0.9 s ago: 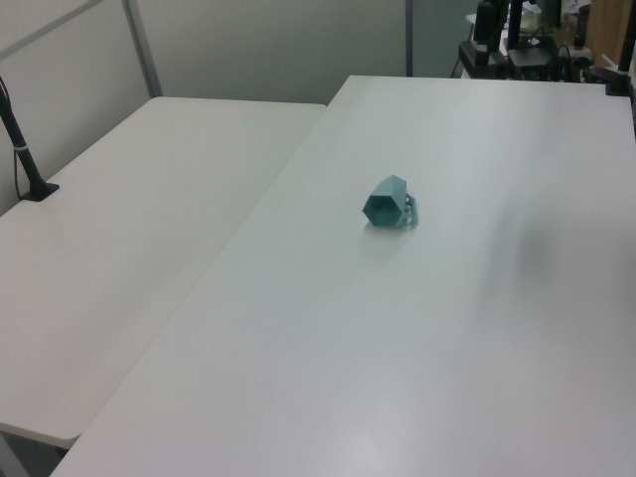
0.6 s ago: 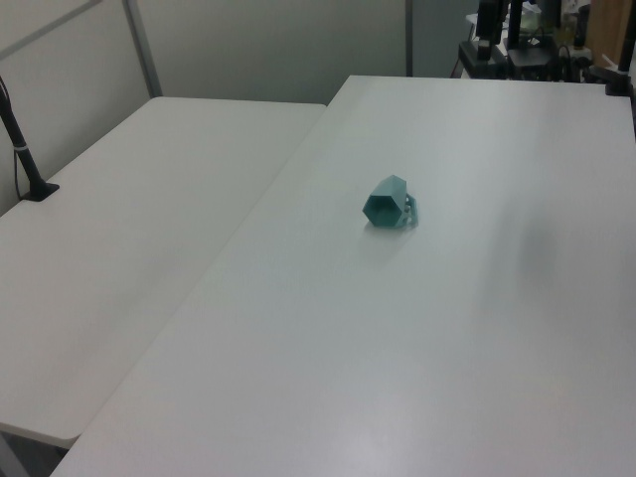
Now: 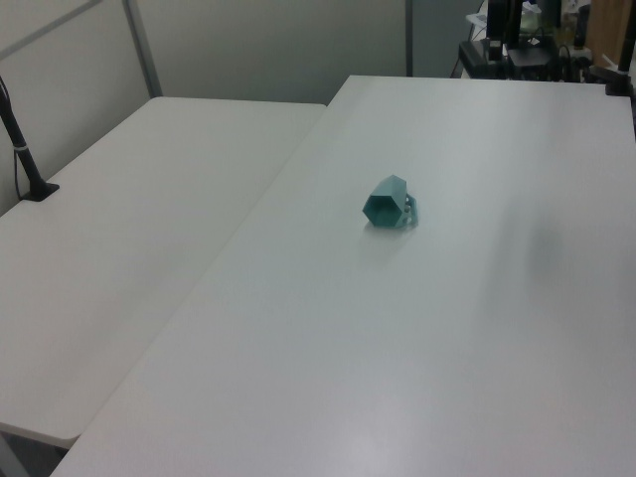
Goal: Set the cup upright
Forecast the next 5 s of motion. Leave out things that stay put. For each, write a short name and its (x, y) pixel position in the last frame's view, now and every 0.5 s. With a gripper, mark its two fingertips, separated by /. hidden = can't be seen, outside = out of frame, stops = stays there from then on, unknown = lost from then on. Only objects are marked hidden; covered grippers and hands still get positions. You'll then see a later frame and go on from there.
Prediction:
teal hexagonal cup: (390, 203) (390, 203) (390, 203) (390, 203) (390, 203) (390, 203) (390, 203) (390, 203) (389, 200) (389, 199) (383, 186)
gripper: (502, 41)/(494, 57) (474, 58)/(463, 81) (428, 98)/(416, 130) (405, 121)/(392, 163) (392, 129)/(382, 173) (391, 156)/(384, 200) (392, 164)/(387, 206) (388, 169)/(383, 202) (385, 184)/(385, 191) (385, 182)/(385, 187) (384, 173)/(384, 176)

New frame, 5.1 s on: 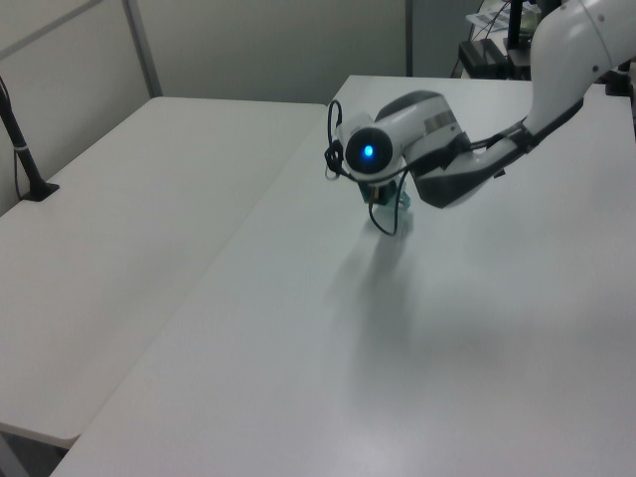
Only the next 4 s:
teal hexagonal cup: (383, 184) (383, 160) (409, 147) (419, 180) (425, 197) (430, 205) stops
gripper: (384, 169)/(383, 172) (388, 138)/(387, 140) (416, 122)/(415, 124) (432, 160)/(431, 161) (438, 177)/(437, 178) (439, 183)/(435, 185) (445, 168)/(424, 179) (450, 103)/(426, 117) (488, 44)/(474, 59)

